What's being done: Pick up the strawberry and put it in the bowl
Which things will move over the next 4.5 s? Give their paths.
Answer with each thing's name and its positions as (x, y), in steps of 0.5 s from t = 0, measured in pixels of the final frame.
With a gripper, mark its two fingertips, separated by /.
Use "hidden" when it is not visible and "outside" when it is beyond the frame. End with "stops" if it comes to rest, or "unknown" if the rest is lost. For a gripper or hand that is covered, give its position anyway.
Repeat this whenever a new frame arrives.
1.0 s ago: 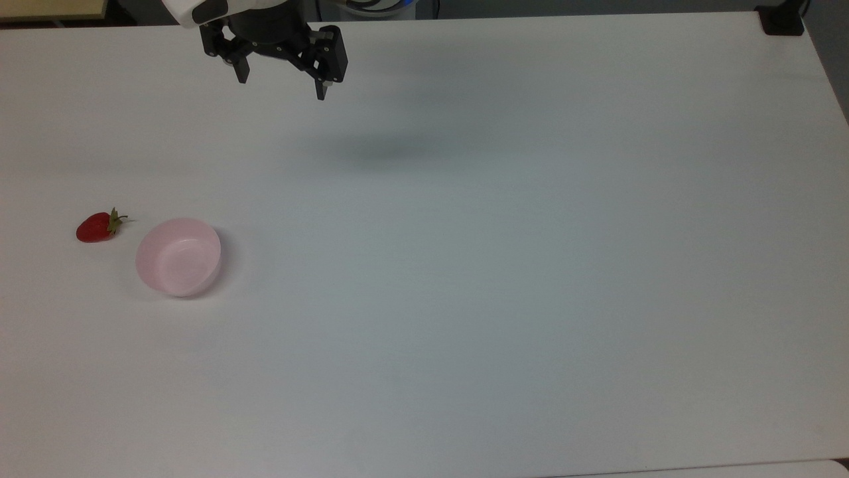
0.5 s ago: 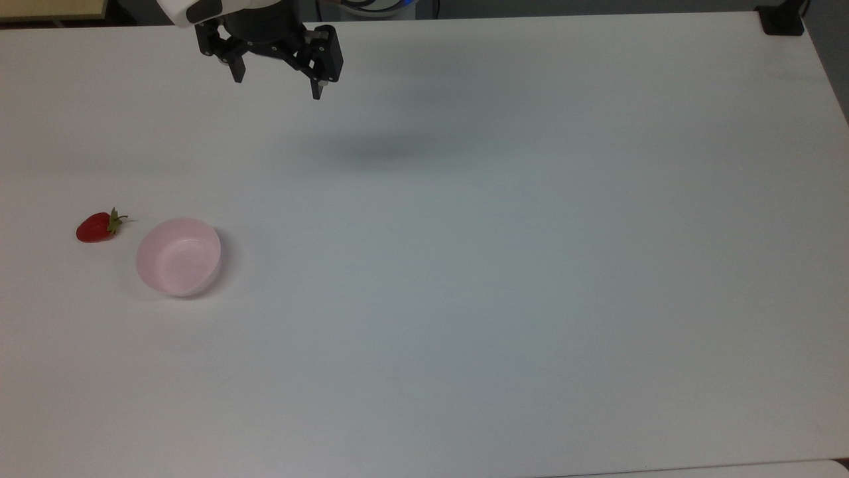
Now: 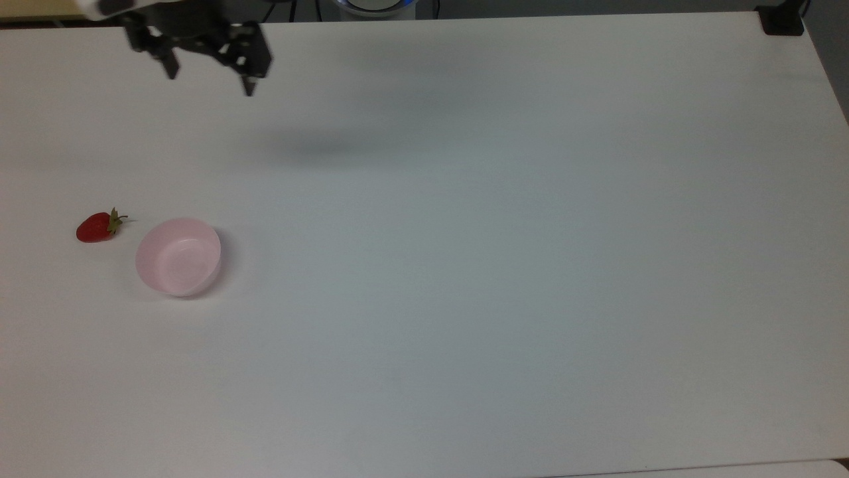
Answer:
red strawberry: (101, 226) (101, 226) (101, 226) (101, 226) (101, 227) (95, 226) (114, 233) (185, 268) (189, 274) (188, 275)
gripper: (178, 74)/(249, 89) (71, 100)/(124, 130) (39, 148)/(65, 191) (55, 189)/(70, 230) (82, 215)/(98, 252) (83, 231)/(92, 249) (89, 224)/(99, 242) (155, 244)/(176, 274) (223, 180)/(277, 212) (282, 84)/(350, 104)

